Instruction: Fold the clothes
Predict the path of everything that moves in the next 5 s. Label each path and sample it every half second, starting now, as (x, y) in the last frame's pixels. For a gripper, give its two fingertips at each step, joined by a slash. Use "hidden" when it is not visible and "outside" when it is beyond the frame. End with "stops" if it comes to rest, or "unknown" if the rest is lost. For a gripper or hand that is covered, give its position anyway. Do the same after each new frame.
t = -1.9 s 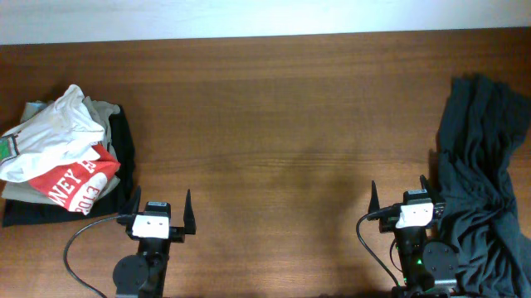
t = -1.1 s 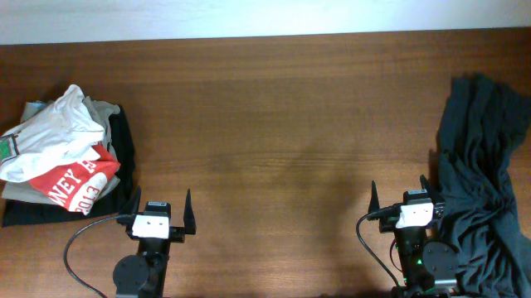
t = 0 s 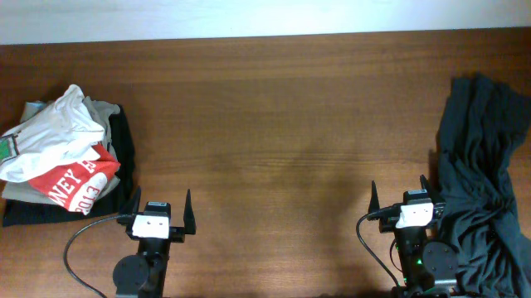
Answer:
dark T-shirt with white lettering: (484, 184) (484, 184) (484, 184) (471, 180) (418, 161) (386, 149) (386, 149) (293, 118) (262, 114) (253, 118) (253, 112)
robot's left gripper: (141, 188)/(187, 192) (141, 188)/(187, 192) (141, 154)/(187, 158) (144, 146)/(189, 151) (138, 124)/(186, 129) (170, 127)/(211, 136) (269, 122)/(297, 137) (172, 79)/(209, 82) (203, 186)/(238, 176) (169, 184)/(169, 184) (172, 182)/(172, 182)
robot's right gripper: (374, 182)/(419, 177) (374, 181)/(419, 178) (382, 161)/(426, 164) (434, 204)/(454, 220) (348, 138)/(351, 138) (378, 139)/(409, 153) (397, 162)/(428, 184) (403, 164)/(434, 187) (404, 165)/(436, 187) (401, 164)/(431, 185) (372, 153)/(372, 154)

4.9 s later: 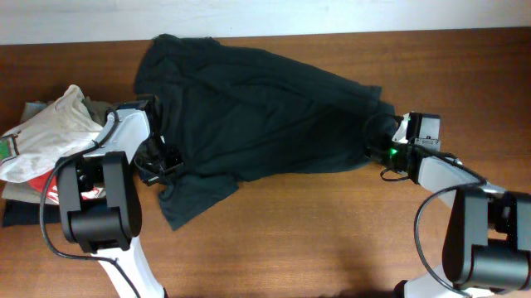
dark T-shirt with white lettering: (250, 119) (267, 83) (285, 46) (301, 33) (310, 99) (307, 126) (301, 127) (301, 116) (301, 116) (300, 115) (298, 125)
robot's left gripper: (172, 182)/(172, 182) (150, 73)/(150, 73) (136, 11)/(136, 11) outside (213, 134)/(213, 134) (183, 197)/(183, 197) (188, 147)/(188, 147) (183, 116)/(209, 110) (177, 164)/(201, 158) (186, 158)/(203, 157) (151, 151)/(151, 151)
robot's right gripper: (363, 144)/(381, 155) (438, 90)/(438, 90) (463, 45)/(463, 45) outside (430, 154)/(430, 154) (432, 206)/(432, 206) (439, 158)/(440, 158) (405, 129)/(428, 141) (414, 164)/(416, 165) (414, 164)/(416, 165) (417, 171)/(417, 171)

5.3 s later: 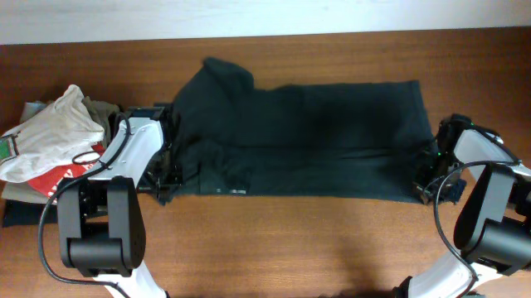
dark T-shirt with white lettering: (295, 139) (297, 145) (297, 145) (296, 144) (295, 145) (299, 143) (299, 145) (299, 155) (299, 164) (299, 173) (295, 175)
robot's left gripper: (158, 195)/(158, 195) (148, 156)/(181, 151) (157, 146)/(190, 140) (168, 95)/(200, 98) (226, 79)/(237, 82) (218, 91)/(218, 91) (222, 92)/(222, 92) (210, 120)/(210, 120) (201, 144)/(201, 144) (183, 181)/(203, 179) (186, 145)/(207, 143)
robot's right gripper: (427, 204)/(427, 204) (433, 157)/(448, 167) (417, 148)/(417, 148) (424, 144)/(434, 153) (423, 150)/(436, 160) (387, 83)/(409, 89) (399, 87)/(401, 88) (420, 112)/(420, 112) (435, 137)/(435, 137) (448, 151)/(457, 152) (416, 168)/(422, 170)

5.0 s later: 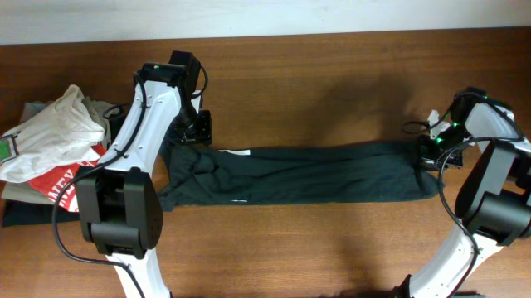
dark T-shirt with white lettering: (295, 175) (282, 171) (269, 171) (271, 171) (260, 167) (243, 157) (252, 156) (252, 156) (252, 156) (269, 152) (292, 138)
robot's left gripper: (186, 145)/(207, 143) (184, 145)/(207, 142) (184, 145)/(208, 142) (177, 165)/(209, 164) (168, 149)/(169, 149) (256, 154)/(256, 154) (246, 111)/(266, 111) (207, 135)/(229, 135) (204, 150)/(216, 149) (222, 146)/(229, 146) (244, 94)/(253, 96)
robot's right gripper: (417, 168)/(417, 169) (374, 133)/(374, 133) (308, 157)/(317, 155) (331, 156)/(360, 153) (355, 150)/(384, 150) (378, 147)/(408, 150) (376, 147)/(407, 150) (360, 145)/(387, 149) (257, 170)/(260, 168) (298, 148)/(310, 143) (345, 116)/(365, 115)

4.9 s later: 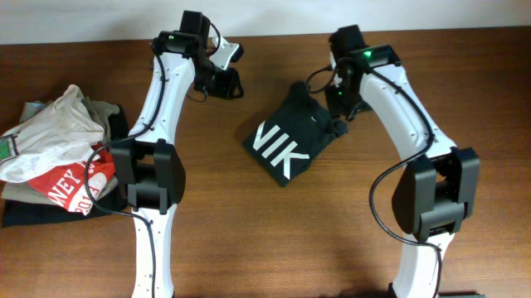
dark T-shirt with white lettering: (294, 137) (284, 146) (250, 126) (208, 110) (104, 134) (50, 149) stops
robot's left gripper: (236, 93)/(243, 94) (255, 167)/(261, 167) (248, 99)/(275, 104) (209, 81)/(210, 81) (49, 103)/(51, 102) outside/(32, 99) (127, 155)/(171, 153) (101, 204)/(154, 197) stops
robot's right gripper: (336, 111)/(355, 107) (326, 124)/(344, 123) (355, 144)/(380, 143) (361, 147)/(386, 146) (369, 150)/(394, 151) (361, 150)/(390, 152) (369, 139)/(402, 145) (392, 188)/(442, 183) (393, 190)/(444, 183) (363, 186)/(410, 169) (356, 190)/(397, 173)

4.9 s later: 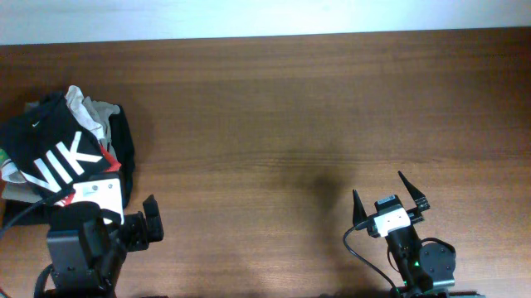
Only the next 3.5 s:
robot's left gripper: (100, 205)/(154, 198) (100, 205)/(154, 198) (95, 213)/(150, 205) (129, 189)/(175, 188) stops
robot's right gripper: (356, 190)/(397, 173) (356, 190)/(397, 173) (356, 190)/(397, 173) (356, 190)/(397, 173) (356, 190)/(397, 173) (355, 191)/(397, 173) (370, 183)/(415, 177) (370, 183)/(414, 177)

